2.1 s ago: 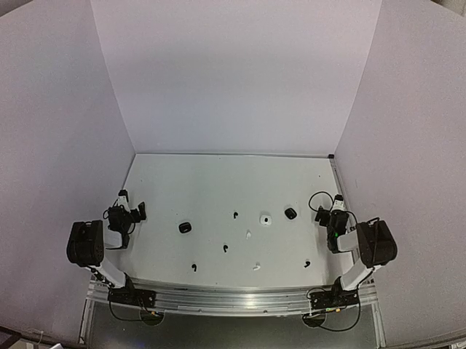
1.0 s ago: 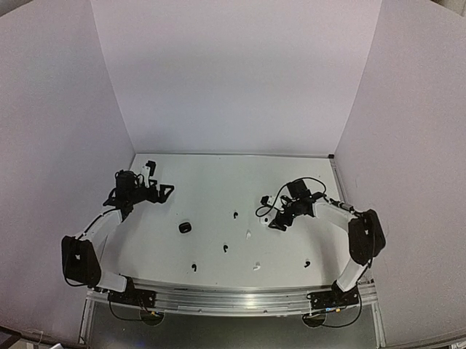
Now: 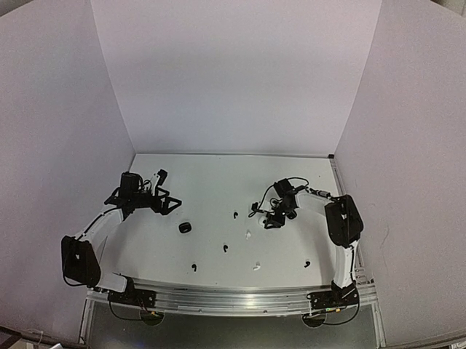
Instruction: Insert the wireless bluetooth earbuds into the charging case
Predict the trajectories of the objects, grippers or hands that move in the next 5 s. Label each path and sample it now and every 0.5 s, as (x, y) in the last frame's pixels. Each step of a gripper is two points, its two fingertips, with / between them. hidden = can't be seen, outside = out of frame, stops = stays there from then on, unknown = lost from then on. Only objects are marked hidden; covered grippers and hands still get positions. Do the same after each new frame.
white charging case: (265, 221) (262, 220) (230, 190) (204, 176) (192, 178) (190, 181) (191, 189) (192, 195) (192, 197) stops
left gripper: (181, 203)/(181, 201) (182, 204)/(181, 201) (185, 193)/(182, 186) (187, 186)/(183, 175) (188, 185)/(185, 175) (190, 185)/(187, 178) (191, 193)/(189, 186) (192, 200)/(190, 192) (192, 203)/(190, 194) stops
right gripper: (264, 227)/(266, 218) (262, 225)/(264, 217) (231, 196)/(233, 185) (205, 182)/(207, 169) (194, 184)/(195, 170) (192, 187)/(193, 173) (196, 196)/(198, 182) (197, 203)/(201, 189) (192, 203)/(196, 192) stops

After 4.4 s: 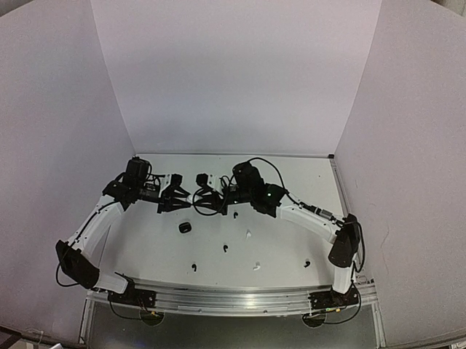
right gripper: (193, 204)/(196, 194) (193, 204)/(196, 194) (192, 204)/(195, 194) (192, 205)/(195, 194) (191, 205)/(194, 195) (190, 206)/(192, 195) (190, 207)/(192, 195) (193, 201)/(195, 190) (194, 198)/(196, 188) (194, 196)/(197, 186) (200, 191)/(203, 181)

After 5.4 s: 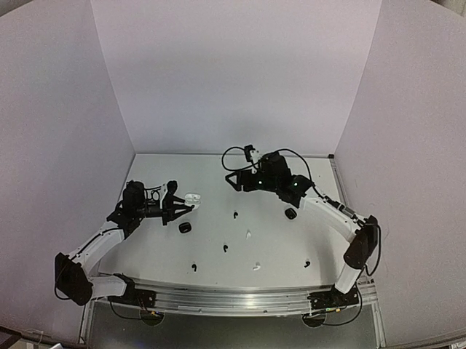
white earbud: (257, 267) (257, 267) (257, 267) (257, 267) (257, 267) (236, 244) (201, 208) (191, 203) hidden hidden hidden
right gripper: (225, 178)/(228, 176) (255, 246)/(267, 247) (253, 261)/(263, 261) (254, 265)/(261, 266) (255, 265)/(259, 265) (236, 243)/(239, 242) (202, 208)/(203, 206) (192, 203)/(193, 200) (190, 205)/(191, 202) stops

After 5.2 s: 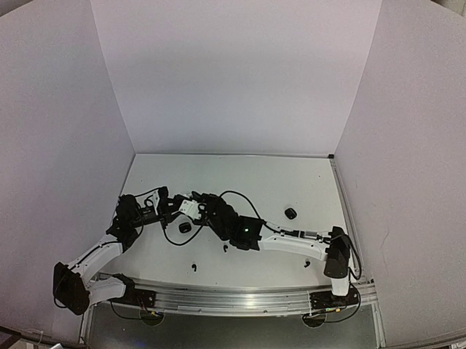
right gripper: (188, 202)/(189, 198) (188, 201)/(188, 197) (187, 199)/(188, 196) (187, 199)/(188, 195) (185, 202)/(187, 189) (184, 204)/(187, 184) (202, 195)/(205, 175) (243, 196)/(249, 188) (244, 226)/(256, 226) (245, 232)/(254, 233) (247, 234)/(252, 234)

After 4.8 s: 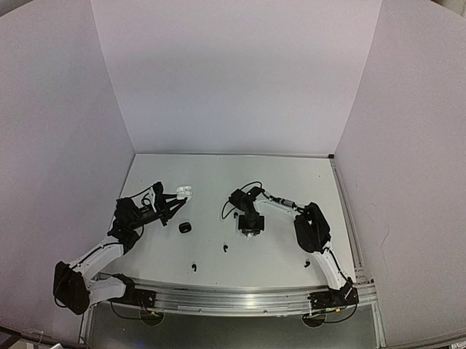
white charging case: (184, 193) (184, 193) (183, 191) (180, 185) (178, 182) stops
white earbud: (187, 193) (187, 193) (186, 191) (184, 184) (181, 181) hidden hidden hidden hidden hidden hidden
white earbud: (249, 235) (249, 236) hidden (186, 165) (178, 171) (171, 177) (170, 177) (171, 176) (171, 178) (172, 179) (173, 181)
left gripper: (187, 198)/(179, 196) (187, 198)/(179, 195) (186, 197)/(178, 193) (184, 191)/(176, 187) (182, 188)/(174, 184) stops
right gripper: (246, 234)/(253, 234) (247, 233)/(251, 233) (239, 210)/(242, 210) (201, 176)/(203, 174) (179, 171)/(180, 168) (171, 177)/(173, 174) (170, 177)/(171, 174) (170, 175)/(172, 173) (170, 177)/(172, 174) (171, 179)/(174, 175) (172, 181)/(176, 176)

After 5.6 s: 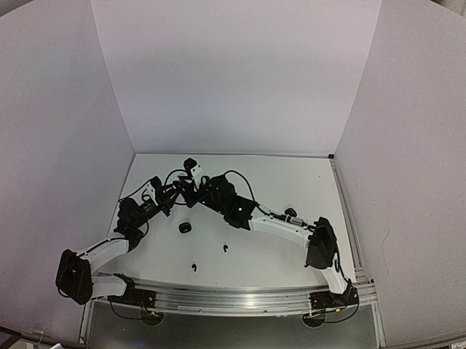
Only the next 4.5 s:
white charging case: (179, 182) (180, 184) (181, 186) (185, 194) (187, 200) (186, 196) (186, 191) (186, 188) (185, 187) (209, 185)
white earbud: (175, 182) (176, 184) (177, 186) (182, 194) hidden hidden hidden hidden hidden hidden
left gripper: (181, 189)/(175, 185) (182, 191)/(176, 187) (183, 193)/(177, 188) (187, 201)/(181, 195) (189, 205)/(183, 198) (189, 201)/(182, 195) (188, 194)/(181, 190) (187, 193)/(181, 188) (187, 196)/(180, 185) (184, 196)/(178, 183)
right gripper: (173, 183)/(178, 177) (173, 184)/(181, 176) (174, 187)/(183, 176) (180, 180)/(184, 174) (185, 189)/(186, 187) (190, 199)/(192, 196) (190, 191)/(192, 187) (186, 192)/(189, 187) (186, 190)/(189, 186) (211, 188)/(213, 184)

